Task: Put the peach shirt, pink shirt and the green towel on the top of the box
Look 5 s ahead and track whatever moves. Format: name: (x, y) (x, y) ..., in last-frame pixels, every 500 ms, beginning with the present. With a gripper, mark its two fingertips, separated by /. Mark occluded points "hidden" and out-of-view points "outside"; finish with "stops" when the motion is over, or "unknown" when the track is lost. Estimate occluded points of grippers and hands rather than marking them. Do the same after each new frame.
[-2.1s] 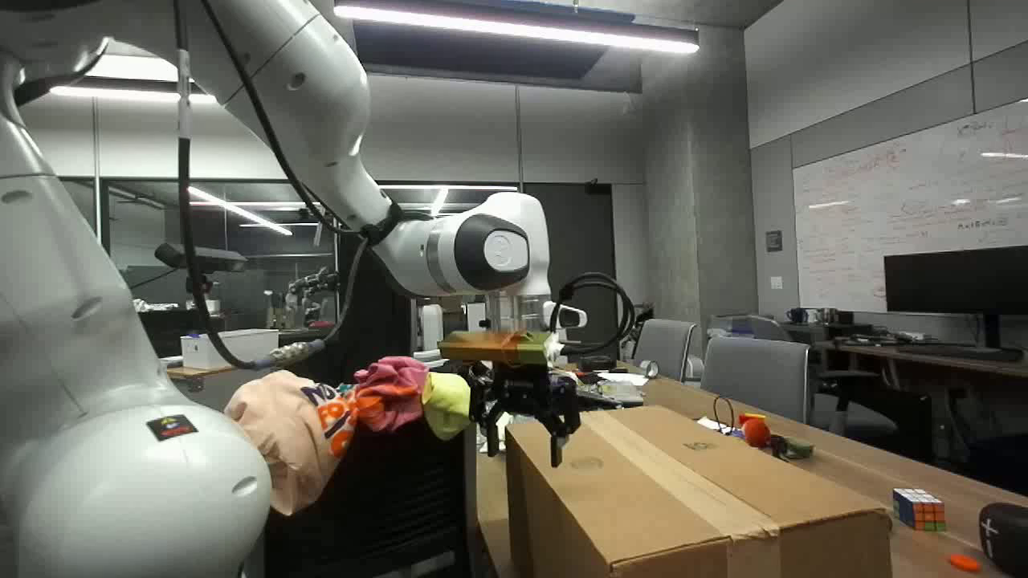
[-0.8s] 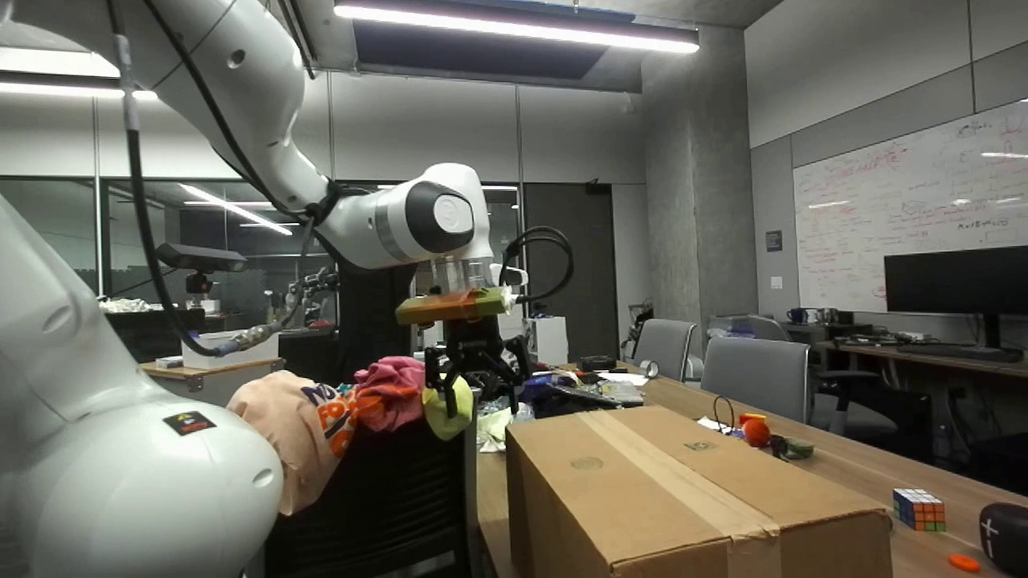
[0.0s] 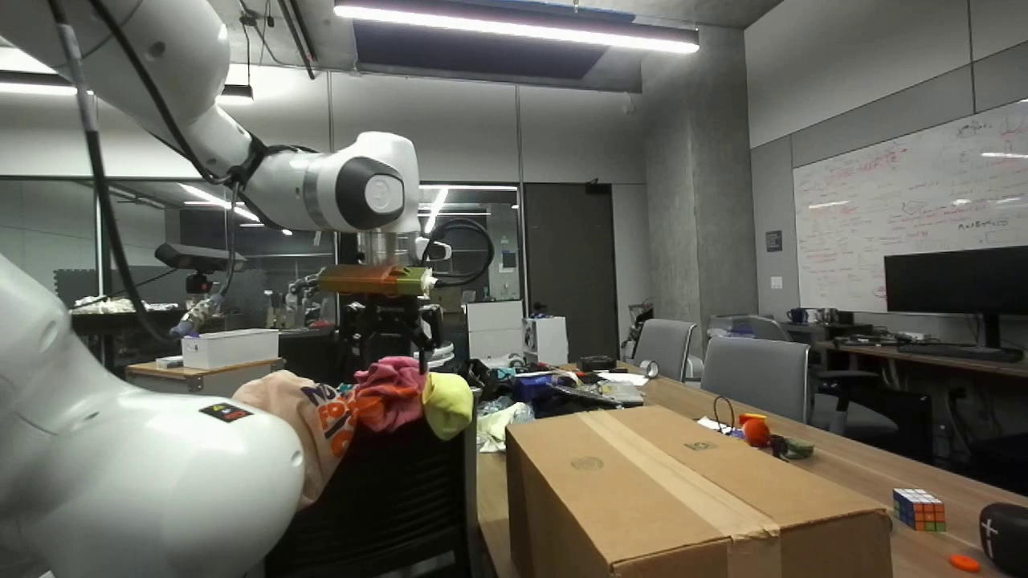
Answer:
peach shirt: (292, 433) (292, 433) (292, 433) (292, 434) (292, 436) (292, 437) (293, 436) (295, 430) (304, 414) (323, 387) (368, 345)
gripper: (425, 372)/(371, 370) (382, 376)/(328, 374) (359, 376)/(308, 370) (337, 395)/(285, 388) (322, 398)/(270, 391) (317, 409)/(266, 406) (310, 409)/(288, 409) (319, 395)/(311, 395) (333, 366)/(325, 367) (349, 328)/(342, 331) (380, 270)/(373, 274)

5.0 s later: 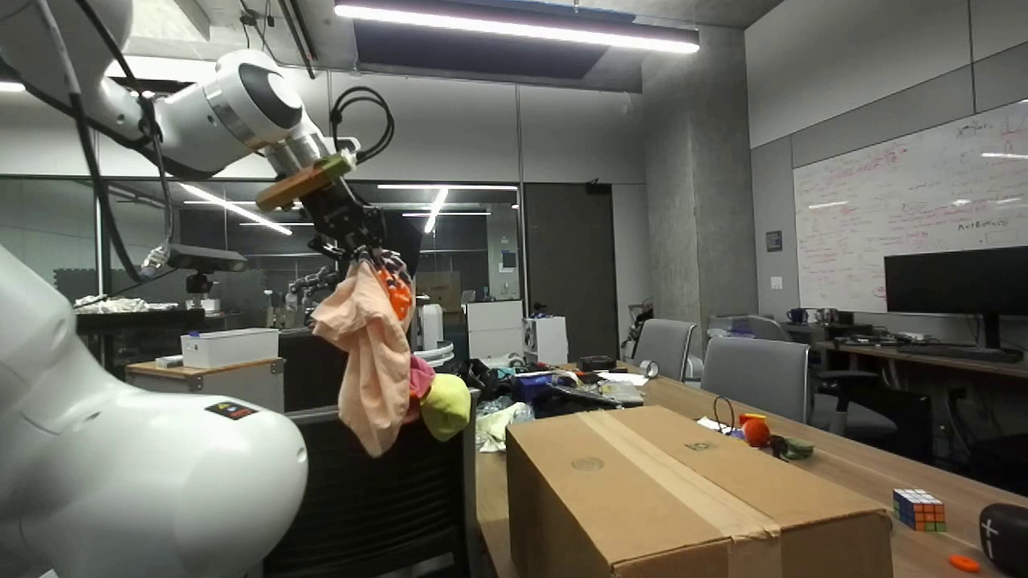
peach shirt: (368, 345) (423, 336) (478, 327) (538, 323) (620, 339) (680, 364) (698, 406) (716, 448) (726, 474) stops
gripper: (380, 270)/(373, 274) (406, 233)/(400, 237) (452, 216)/(445, 221) (543, 233)/(536, 238) (624, 248)/(618, 255) (665, 248)/(660, 255) (681, 222)/(670, 253) (622, 263)/(600, 303) (549, 290)/(516, 320) (483, 323)/(440, 342) (441, 360)/(395, 381)

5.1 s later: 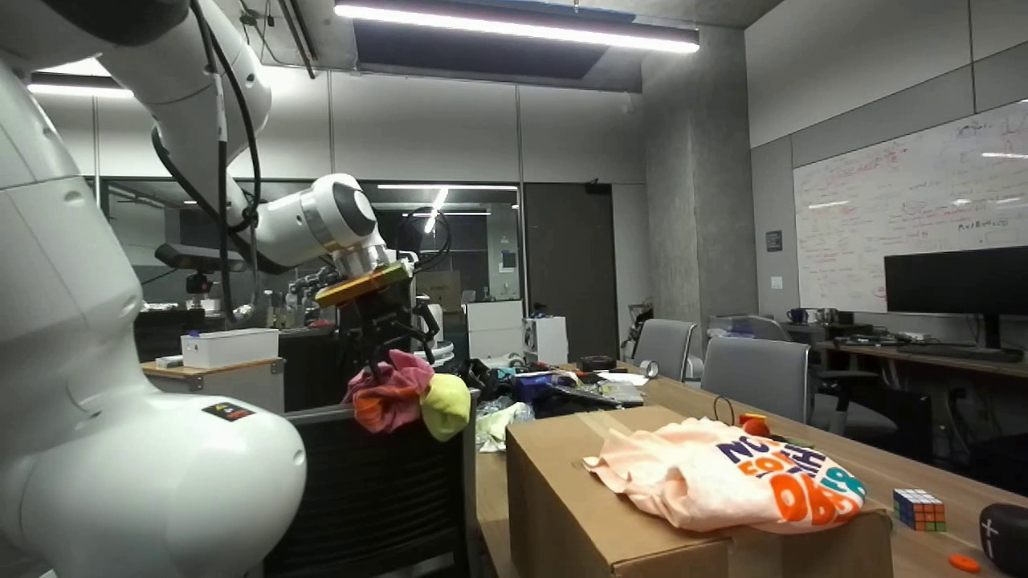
pink shirt: (389, 393) (389, 393) (389, 393) (389, 393) (392, 390) (394, 388) (395, 376) (395, 356) (395, 339) (403, 340) (491, 328)
gripper: (432, 362)/(385, 381) (404, 362)/(354, 373) (399, 371)/(349, 381) (393, 379)/(352, 388) (387, 385)/(375, 388) (392, 382)/(388, 383) (401, 342)/(398, 344) (410, 286)/(406, 288) (415, 271)/(411, 274) (420, 276)/(416, 278) (495, 235)/(492, 238)

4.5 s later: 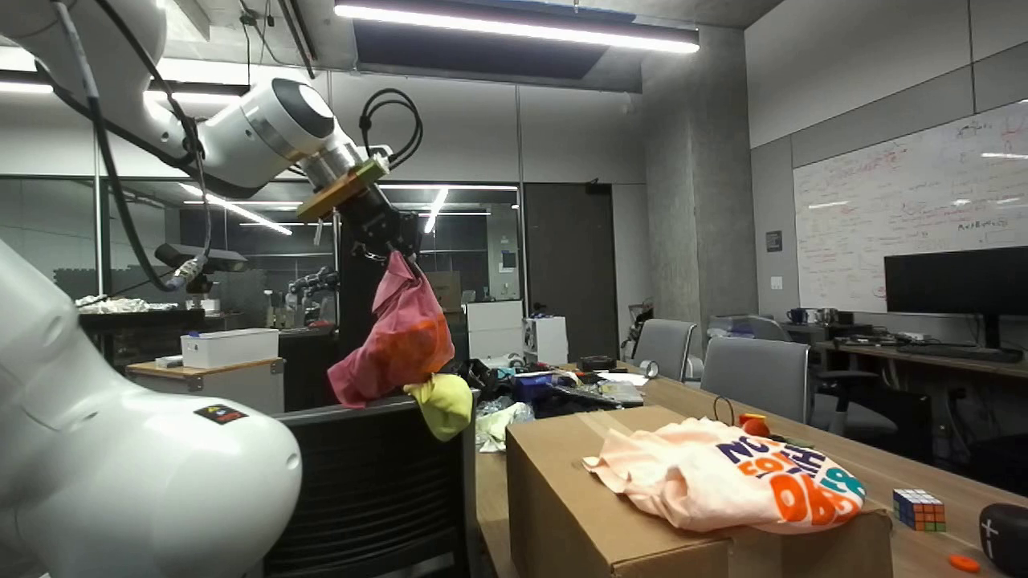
pink shirt: (397, 340) (485, 328) (565, 318) (592, 321) (643, 343) (676, 418) (683, 456) stops
gripper: (419, 275)/(416, 278) (490, 238)/(487, 241) (539, 205)/(537, 208) (586, 202)/(584, 205) (627, 204)/(625, 207) (645, 190)/(637, 213) (618, 198)/(599, 243) (544, 246)/(516, 280) (492, 276)/(456, 298) (447, 332)/(405, 343) (416, 364)/(369, 368)

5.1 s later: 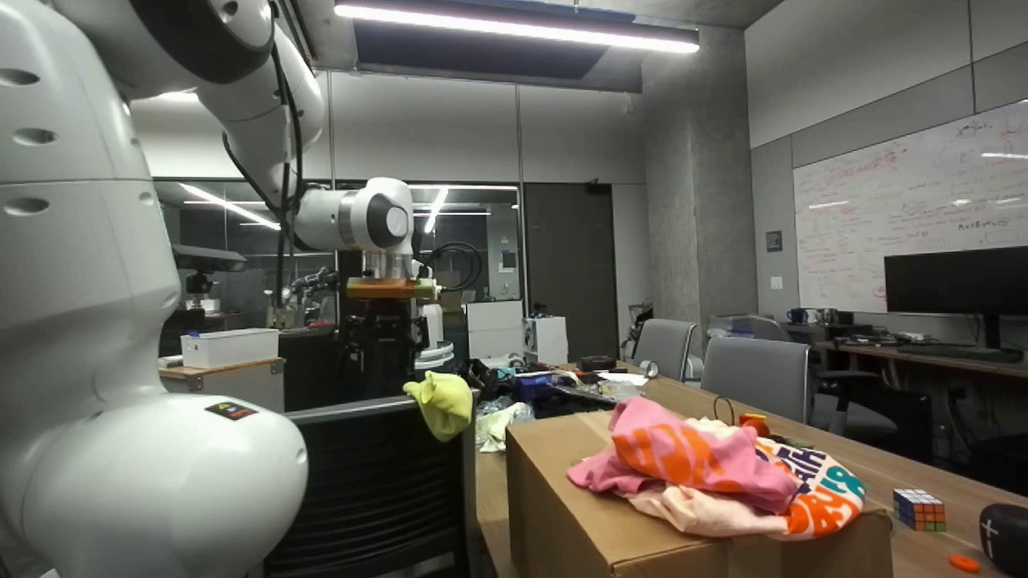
green towel: (443, 403) (443, 403) (443, 403) (444, 403) (447, 403) (461, 400) (466, 400) (466, 394) (482, 363) (509, 332) (551, 313)
gripper: (412, 370)/(364, 372) (426, 381)/(379, 390) (443, 371)/(401, 390) (455, 362)/(417, 386) (471, 364)/(434, 389) (474, 372)/(452, 388) (459, 384)/(457, 385) (456, 383)/(455, 383) (470, 340)/(468, 341) (500, 290)/(498, 291) (543, 273)/(542, 274)

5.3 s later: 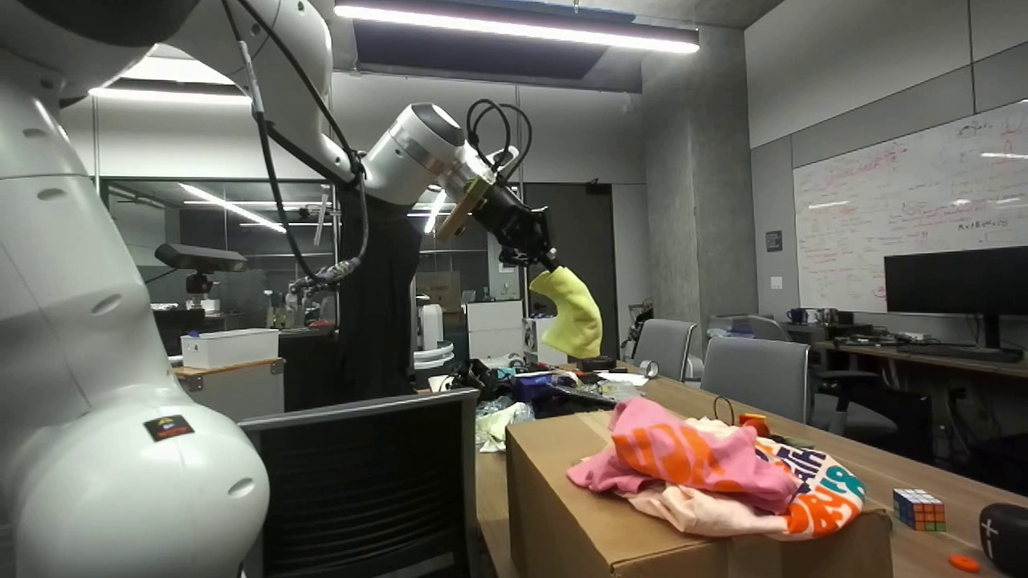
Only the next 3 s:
green towel: (570, 311) (609, 301) (623, 372) (630, 408) stops
gripper: (562, 269)/(561, 271) (599, 256)/(598, 258) (612, 249)/(607, 256) (624, 244)/(602, 273) (574, 297)/(534, 327) (538, 323)/(490, 349) (528, 336)/(481, 358)

